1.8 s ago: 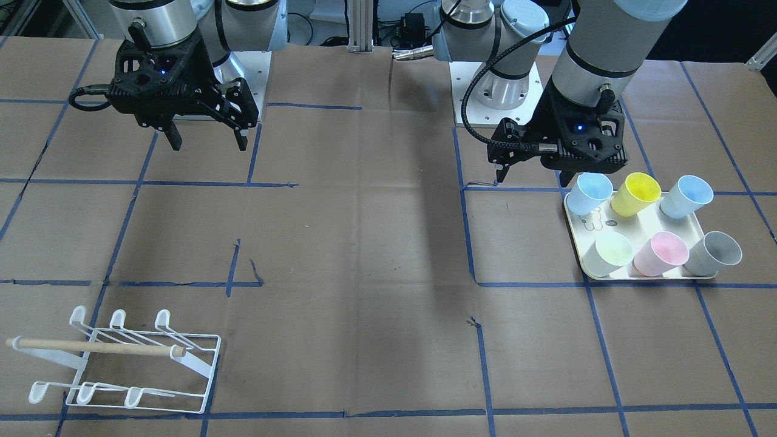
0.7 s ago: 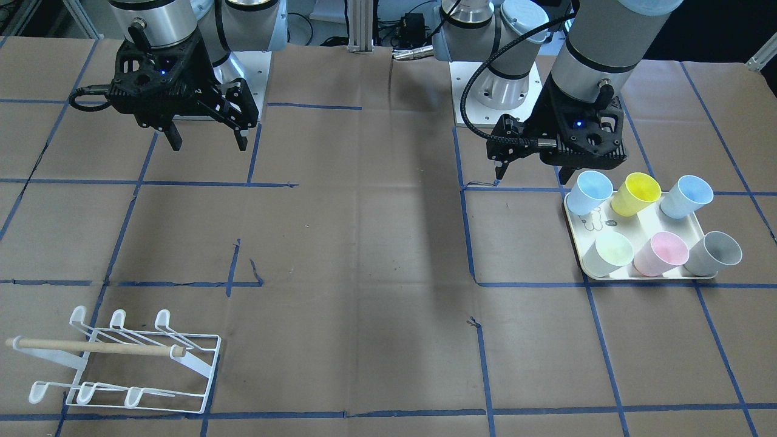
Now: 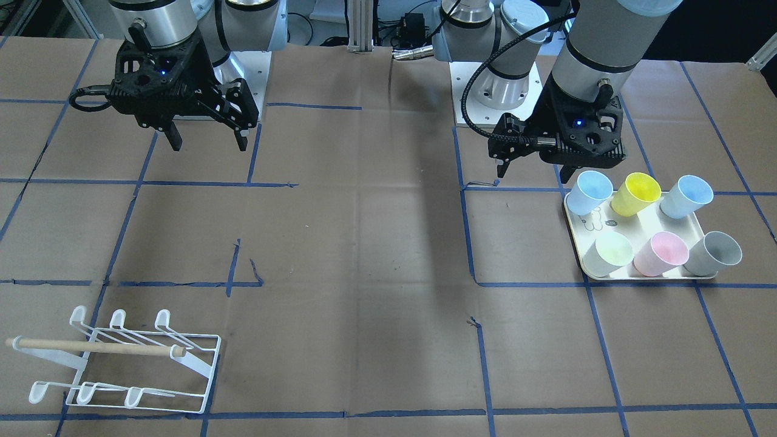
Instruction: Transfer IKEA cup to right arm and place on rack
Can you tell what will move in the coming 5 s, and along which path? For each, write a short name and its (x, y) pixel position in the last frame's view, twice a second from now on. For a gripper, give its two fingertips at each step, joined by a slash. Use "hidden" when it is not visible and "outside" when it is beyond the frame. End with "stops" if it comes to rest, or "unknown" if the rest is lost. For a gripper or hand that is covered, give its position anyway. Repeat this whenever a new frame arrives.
white cup: (607, 254) (607, 254) (607, 254) (607, 254) (607, 254) (607, 254) (607, 254) (612, 254) (621, 255) (635, 257) (650, 260)
robot's left gripper: (561, 180)/(505, 175) (640, 187)/(584, 183) (679, 201)/(627, 197) (651, 218)/(604, 217) (632, 234)/(588, 234) (621, 248)/(579, 247) (616, 254)/(575, 253) (605, 255)/(585, 255) (608, 254)/(606, 254) (639, 236)/(637, 236) (673, 221)/(671, 221)
robot's right gripper: (242, 147)/(183, 147) (242, 147)/(183, 147) (242, 147)/(183, 147) (242, 148)/(183, 147) (242, 148)/(183, 147) (242, 148)/(183, 147) (242, 148)/(183, 147) (242, 148)/(184, 147) (242, 148)/(184, 148) (247, 151)/(188, 153) (271, 176)/(216, 182)

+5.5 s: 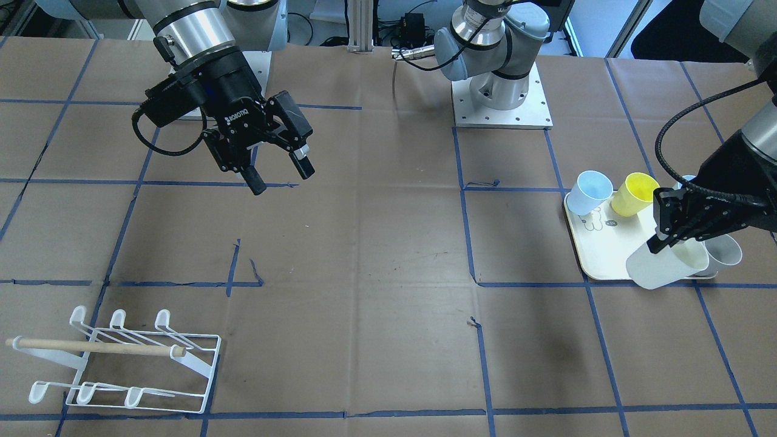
white cup: (665, 263) (628, 299) (572, 313) (498, 304) (441, 289) (403, 265) (379, 250) stops
robot's left gripper: (653, 248)/(652, 248) (623, 279)/(621, 279) (557, 293)/(556, 292) (490, 283)/(489, 281) (425, 260)/(424, 259) (384, 237)/(384, 236) (379, 226)/(378, 225) stops
robot's right gripper: (306, 177)/(262, 190) (311, 160)/(291, 176) (303, 159)/(297, 179) (310, 155)/(308, 176) (315, 156)/(312, 180) (318, 185)/(316, 200) (316, 204)/(320, 210) (316, 220)/(321, 224) (329, 232)/(333, 233) (344, 244)/(346, 245) (358, 257)/(357, 256)

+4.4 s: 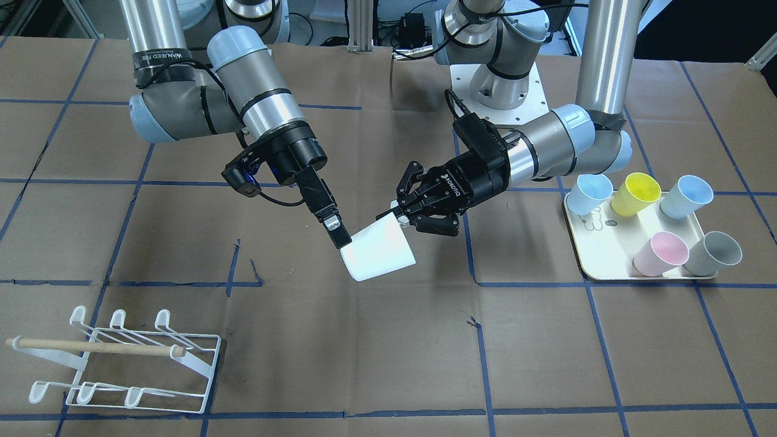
white cup: (378, 249) (378, 249) (378, 249) (378, 249) (378, 249) (378, 247) (354, 258) (317, 275) (280, 291) (191, 317) (113, 346)
robot's left gripper: (378, 226)/(377, 224) (378, 226)/(377, 225) (378, 226)/(377, 225) (378, 226)/(378, 225) (378, 226)/(377, 225) (379, 228)/(376, 222) (391, 239)/(372, 206) (422, 249)/(392, 204) (490, 278)/(448, 231) (563, 349)/(505, 317) (546, 342)/(489, 333)
robot's right gripper: (342, 243)/(344, 243) (357, 256)/(356, 255) (362, 267)/(362, 264) (370, 269)/(369, 265) (376, 272)/(374, 269) (377, 271)/(376, 269) (378, 271)/(376, 268) (366, 281)/(366, 278) (276, 318)/(280, 317) (191, 342)/(178, 347) (121, 364)/(82, 371)

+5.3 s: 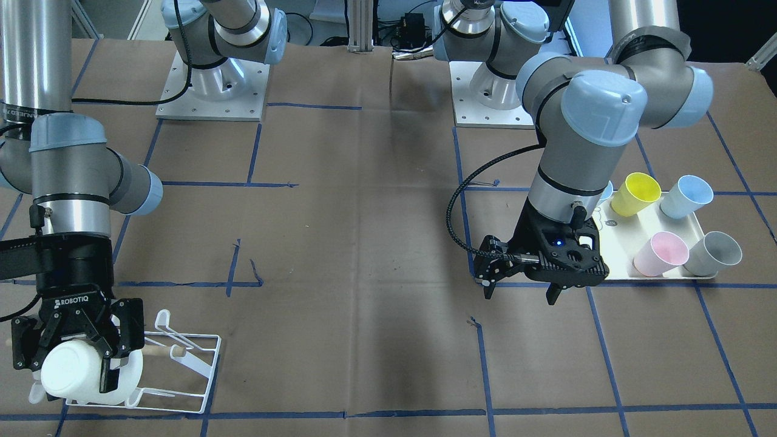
white cup: (89, 370) (96, 387) (104, 404) (122, 408) (142, 410) stops
robot's left gripper: (546, 303)/(489, 298) (564, 239)/(504, 235) (582, 210)/(522, 208) (634, 204)/(581, 204) (650, 175)/(601, 176) (637, 154)/(592, 156) (618, 151)/(577, 153) (604, 173)/(564, 172) (600, 187)/(562, 185) (593, 194)/(556, 193) (596, 192)/(561, 192)
robot's right gripper: (110, 388)/(62, 396) (118, 411)/(68, 420) (125, 423)/(77, 433) (140, 414)/(96, 422) (148, 404)/(81, 417) (147, 383)/(70, 400) (190, 314)/(108, 337) (225, 241)/(164, 268) (280, 205)/(248, 235) (270, 176)/(268, 205) (259, 150)/(269, 188)

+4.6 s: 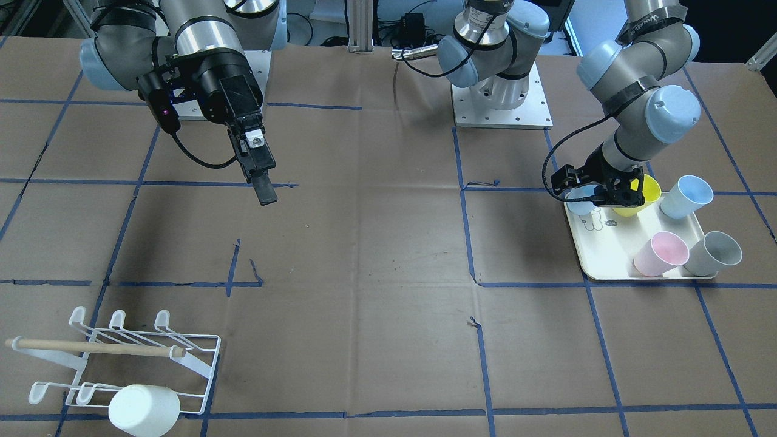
light blue cup: (589, 193) (589, 193) (610, 195) (651, 198) (674, 218) (676, 258) (672, 298) (593, 333) (514, 368) (468, 342) (423, 317)
robot's left gripper: (593, 193)/(556, 193) (595, 193)/(563, 192) (587, 193)/(586, 193) (624, 197)/(623, 197) (683, 185)/(681, 185) (684, 210)/(683, 210) (666, 273)/(665, 272) (605, 320)/(603, 318) (506, 333)/(504, 331) (451, 305)/(450, 304) (391, 271)/(390, 270)
robot's right gripper: (267, 171)/(269, 201) (258, 144)/(268, 185) (256, 134)/(266, 180) (255, 133)/(265, 179) (255, 135)/(265, 180) (254, 135)/(264, 181) (254, 136)/(264, 182) (254, 139)/(264, 184) (254, 140)/(264, 184) (254, 140)/(264, 184) (256, 158)/(266, 197)

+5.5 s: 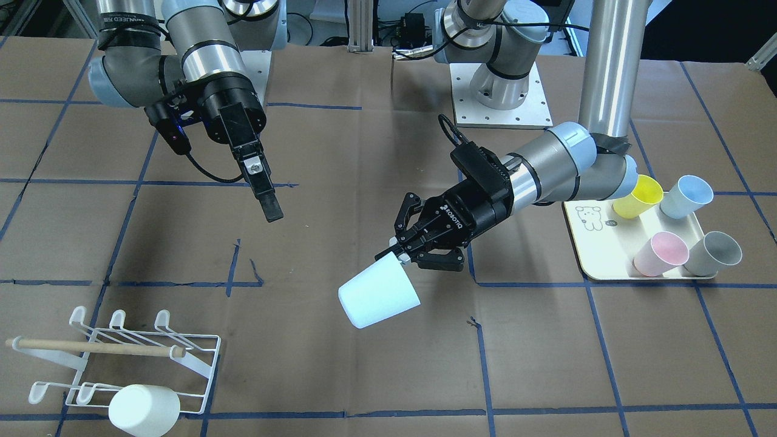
robot's right gripper: (266, 195)/(275, 217) (284, 223)/(291, 229) (323, 237)/(321, 239) (332, 255)/(330, 255) (336, 282)/(336, 276) (348, 305)/(348, 295) (354, 311)/(354, 301) (361, 310)/(360, 299) (364, 309)/(363, 298) (367, 311)/(366, 303) (368, 311)/(366, 303)

